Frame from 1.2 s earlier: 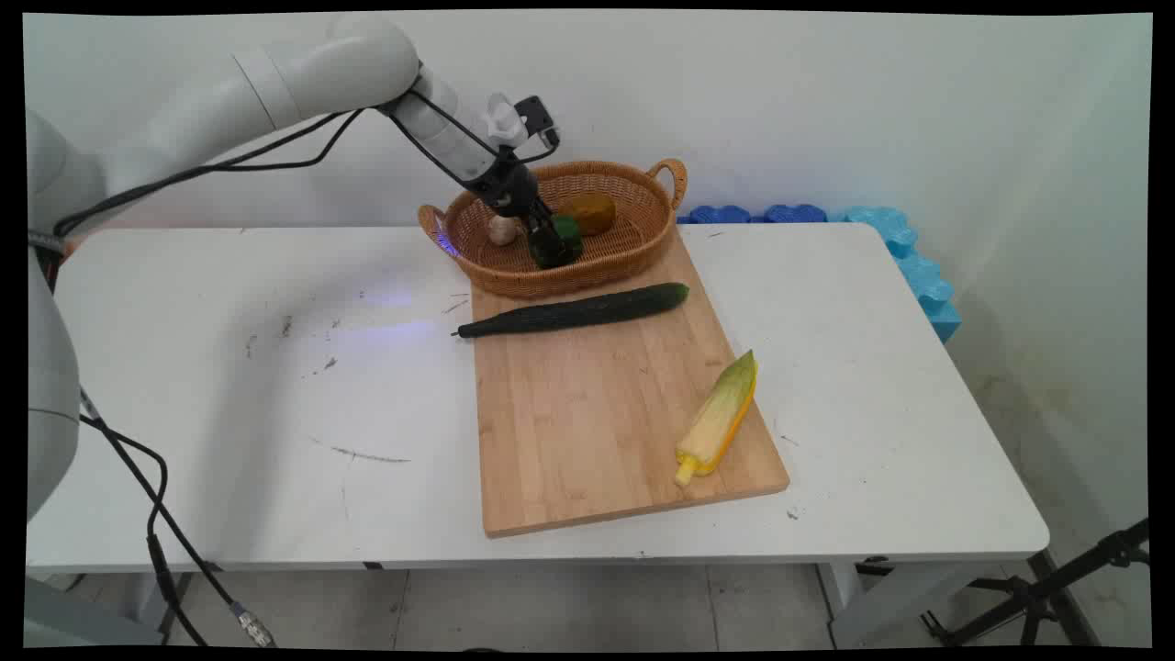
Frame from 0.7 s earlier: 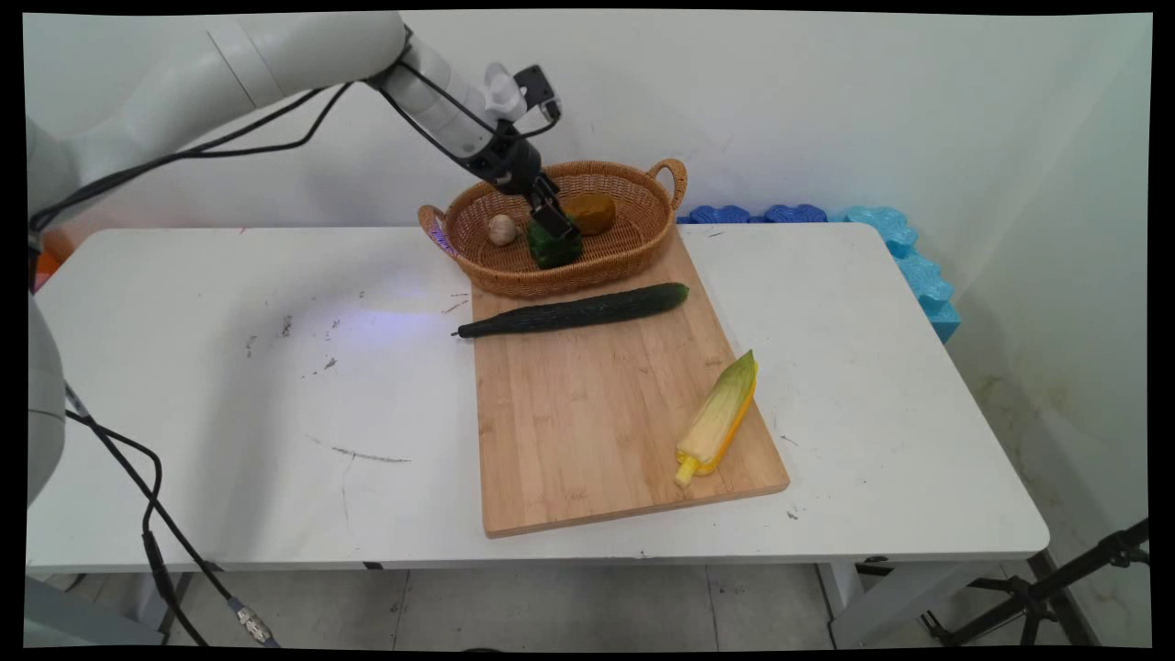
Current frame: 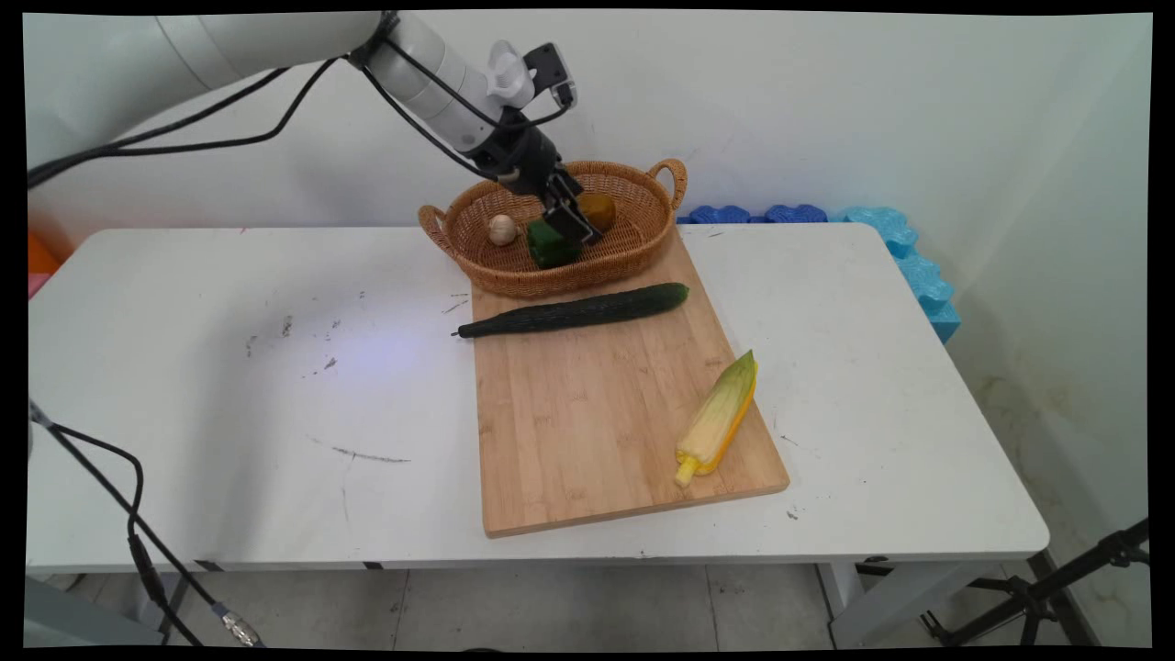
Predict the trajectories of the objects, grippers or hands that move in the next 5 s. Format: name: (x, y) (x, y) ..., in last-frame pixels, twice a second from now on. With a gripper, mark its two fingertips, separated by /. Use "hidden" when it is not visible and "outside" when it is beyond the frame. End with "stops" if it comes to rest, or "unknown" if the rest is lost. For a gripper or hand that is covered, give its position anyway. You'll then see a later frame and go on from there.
black robot gripper: (587, 242)/(591, 213) (586, 276)/(596, 255) (581, 305)/(587, 281) (572, 326)/(568, 285) (567, 341)/(562, 293) (564, 350)/(559, 298) (566, 356)/(559, 302) (563, 355)/(557, 302) (556, 351)/(551, 300) stops

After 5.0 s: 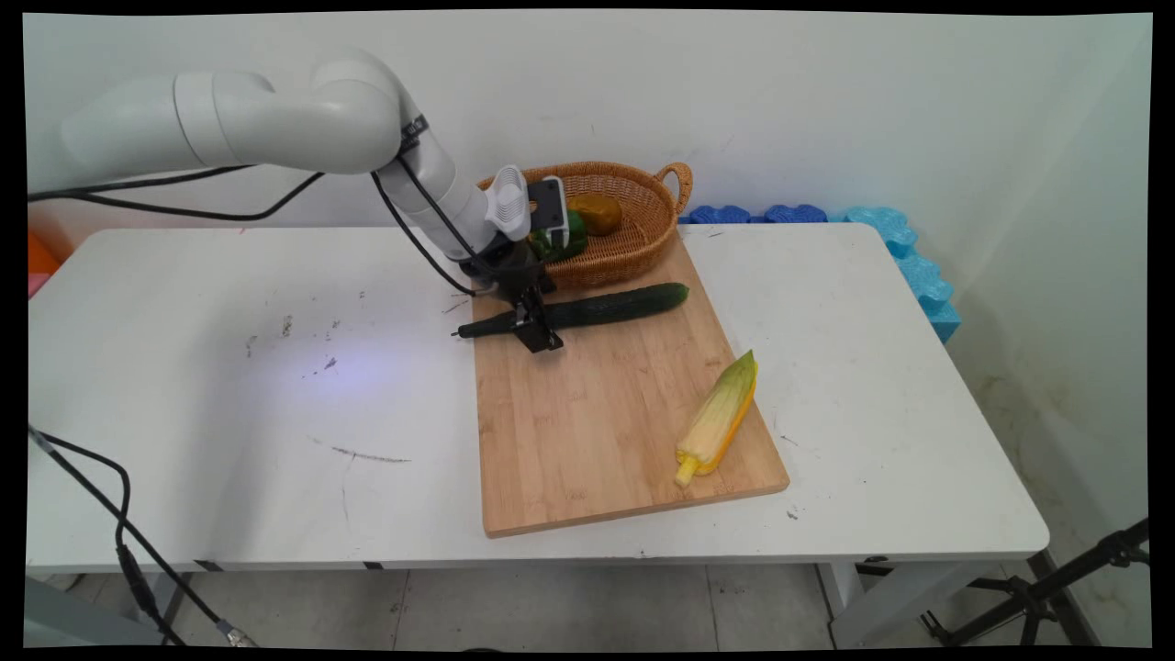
dark green cucumber: (576, 312) (576, 312) (578, 313) (584, 314) (582, 310) (578, 304) (572, 276) (564, 217) (554, 176) stops
brown potato: (595, 215) (595, 213) (598, 212) (607, 229) stops
black robot gripper: (547, 351)/(545, 301) (553, 356)/(550, 306) (558, 350)/(554, 309) (562, 331)/(558, 309) (559, 327)/(555, 304) (554, 322)/(550, 299) (548, 292)/(545, 271) (540, 234)/(538, 213) (531, 192)/(530, 172) (522, 187)/(522, 167) (520, 191)/(521, 171)

